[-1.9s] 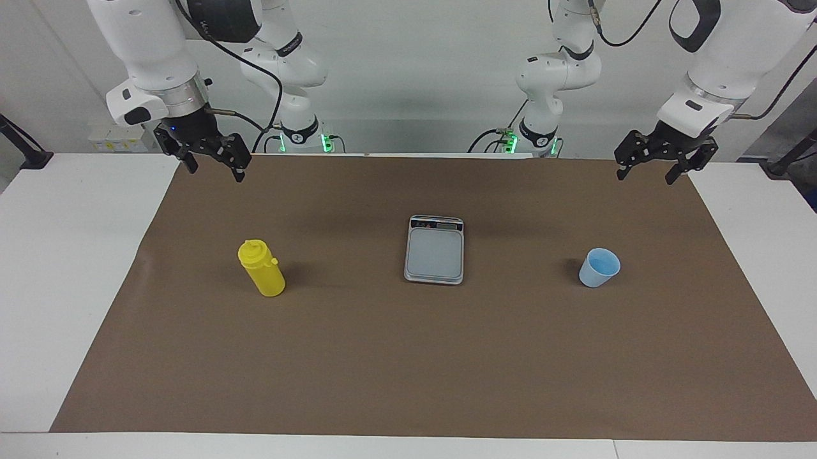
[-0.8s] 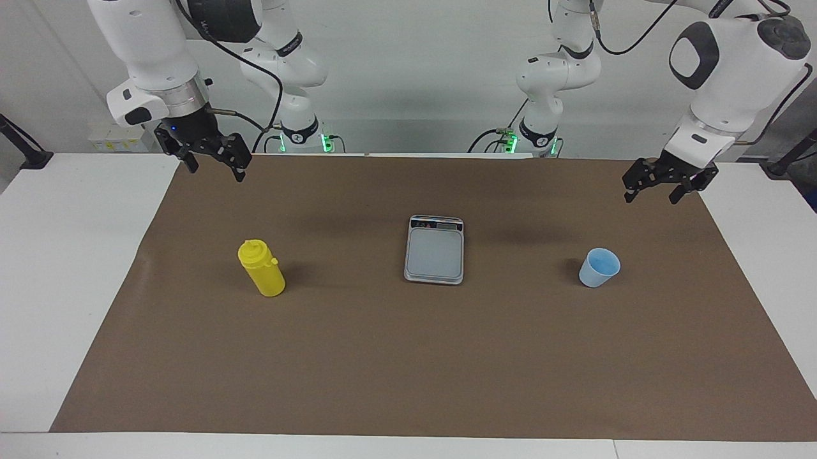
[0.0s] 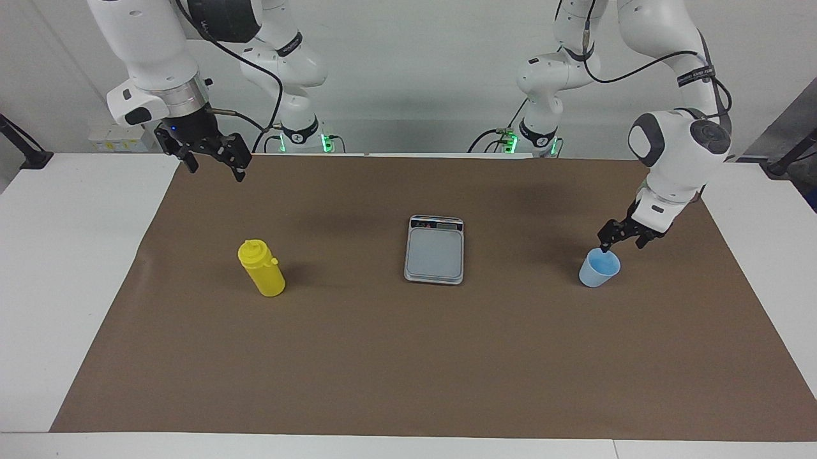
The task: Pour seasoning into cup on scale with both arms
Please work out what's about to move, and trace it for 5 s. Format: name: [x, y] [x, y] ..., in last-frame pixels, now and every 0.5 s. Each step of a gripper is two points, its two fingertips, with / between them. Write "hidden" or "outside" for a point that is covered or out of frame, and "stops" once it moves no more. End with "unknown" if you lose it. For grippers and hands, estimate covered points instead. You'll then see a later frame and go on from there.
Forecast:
blue plastic cup: [599, 268] [599, 268] [594, 260] [600, 265] [600, 263] [600, 249] [556, 235] [488, 237] [441, 239] stops
robot's left gripper: [607, 251]/[640, 246] [600, 255]/[629, 249] [606, 257]/[612, 255] [613, 255]/[618, 254] [615, 254]/[616, 254] [628, 239]/[628, 238] [573, 225]/[574, 225] [485, 227]/[486, 227] [458, 232]/[458, 232] stops

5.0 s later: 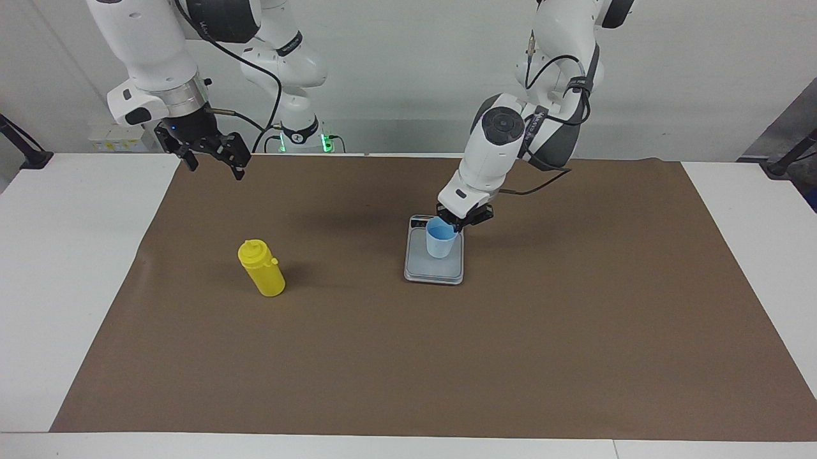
yellow squeeze bottle: [262, 268] [262, 268] [262, 268] [262, 268] [262, 268] [262, 268] [262, 268] [265, 267] [268, 264] [294, 267] [342, 268]
robot's left gripper: [456, 231]/[457, 231] [450, 233]/[450, 233] [451, 229]/[476, 229] [531, 209]/[572, 207] [605, 190]/[650, 192] [620, 179]/[666, 180] [624, 178]/[669, 178] [623, 178]/[668, 178] [617, 176]/[662, 176] stops
robot's right gripper: [193, 163]/[237, 172] [190, 163]/[233, 172] [190, 163]/[233, 173] [191, 173]/[218, 192] [185, 207]/[195, 234] [204, 236]/[211, 266] [236, 252]/[239, 283] [256, 248]/[257, 280] [265, 254]/[266, 276] [290, 259]/[289, 278] [339, 259]/[339, 278]

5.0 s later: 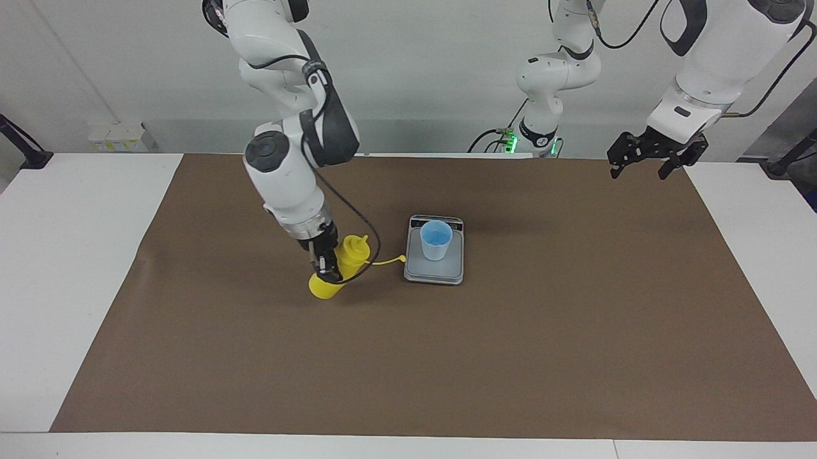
yellow squeeze bottle: [340, 268] [370, 268] [372, 270] [372, 273] [388, 274] [401, 270] [400, 271] [395, 275] [392, 269] [392, 260] [378, 256]
robot's right gripper: [335, 260]/[335, 278] [367, 261]/[372, 276] [373, 266]/[384, 277] [363, 265]/[377, 275] [380, 269]/[396, 277] [396, 263]/[413, 269] [394, 264]/[411, 270] [390, 269]/[407, 274] [388, 265]/[398, 273] [389, 251]/[394, 263] [377, 250]/[378, 266]

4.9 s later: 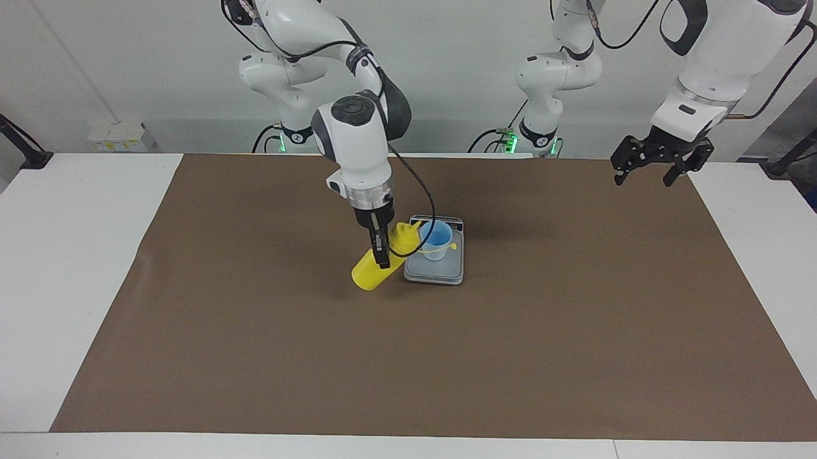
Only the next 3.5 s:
yellow squeeze bottle: [386, 258] [349, 251] [307, 239] [291, 235] stops
robot's right gripper: [382, 251]/[383, 266] [347, 245]/[348, 261] [304, 232]/[306, 247] [283, 226]/[284, 241] [278, 217]/[280, 245] [236, 205]/[253, 224] [216, 196]/[250, 205] [215, 183]/[257, 190]

